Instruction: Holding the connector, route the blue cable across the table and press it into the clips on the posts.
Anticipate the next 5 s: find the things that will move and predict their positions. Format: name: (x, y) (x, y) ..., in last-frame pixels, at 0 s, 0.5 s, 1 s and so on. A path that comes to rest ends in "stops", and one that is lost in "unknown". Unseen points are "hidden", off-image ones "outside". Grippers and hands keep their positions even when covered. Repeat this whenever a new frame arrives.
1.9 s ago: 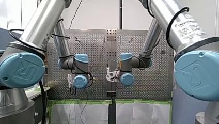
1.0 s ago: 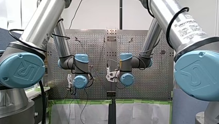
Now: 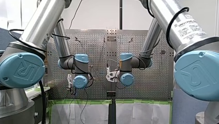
thin blue cable with connector: (86, 96) (86, 96) (86, 96) (86, 96) (86, 96) (86, 96) (86, 96) (86, 96) (86, 95) (85, 94) (84, 91)
robot's left gripper: (89, 75) (89, 75) (89, 75) (89, 75) (89, 75) (89, 75) (89, 75) (89, 75) (92, 72) (91, 73) (87, 67)
robot's right gripper: (117, 74) (117, 74) (117, 74) (117, 74) (117, 74) (117, 74) (117, 74) (117, 74) (117, 83) (117, 86) (113, 74)

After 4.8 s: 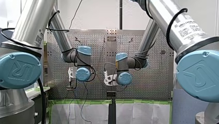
thin blue cable with connector: (85, 93) (82, 88) (78, 84) (76, 80) (75, 79) (74, 78) (74, 78) (73, 78) stops
robot's left gripper: (90, 70) (82, 62) (76, 53) (74, 45) (74, 42) (72, 40) (71, 37) (70, 38) (69, 38) (70, 39) (70, 43)
robot's right gripper: (115, 80) (109, 63) (103, 52) (99, 50) (98, 44) (96, 43) (94, 43) (93, 44) (92, 44) (93, 42) (96, 43)

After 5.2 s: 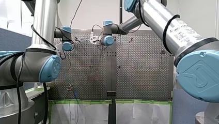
robot's left gripper: (69, 43) (67, 42) (65, 42) (64, 42) (61, 45) (61, 44) (65, 42) (69, 42) (75, 38) (79, 35) (80, 39)

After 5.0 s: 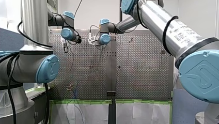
thin blue cable with connector: (75, 77) (75, 77) (75, 78) (75, 78) (75, 81) (76, 83) (79, 85) (77, 86) (77, 87) (77, 86) (77, 80)
robot's left gripper: (80, 39) (83, 38) (84, 41) (84, 41) (84, 46) (83, 51) (83, 61) (82, 66) (83, 67) (84, 69) (84, 65)
robot's right gripper: (97, 44) (96, 44) (96, 44) (97, 44) (96, 45) (97, 54) (99, 60) (99, 64) (99, 68) (100, 66) (103, 66)

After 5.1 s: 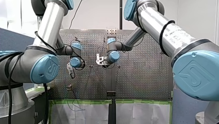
thin blue cable with connector: (77, 79) (77, 74) stops
robot's left gripper: (84, 64) (83, 62) (83, 64) (83, 69) (85, 64) (89, 62) (94, 64) (96, 67) (97, 66) (98, 68) (98, 67)
robot's right gripper: (104, 66) (106, 66) (107, 65) (107, 66) (108, 66) (109, 66) stops

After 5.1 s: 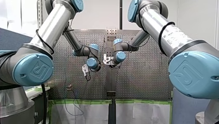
thin blue cable with connector: (78, 73) (77, 72) (77, 70) (78, 69) (79, 66) (79, 65) (78, 65) (78, 65) (78, 65) stops
robot's left gripper: (98, 67) (99, 66) (99, 62) (97, 52) (96, 40) (98, 38) (98, 41) (97, 39) (97, 42) (96, 40) (98, 42)
robot's right gripper: (110, 66) (110, 66) (111, 57) (111, 47) (113, 38) (114, 37) (114, 40) (115, 38) (116, 38) (120, 41) (120, 41)

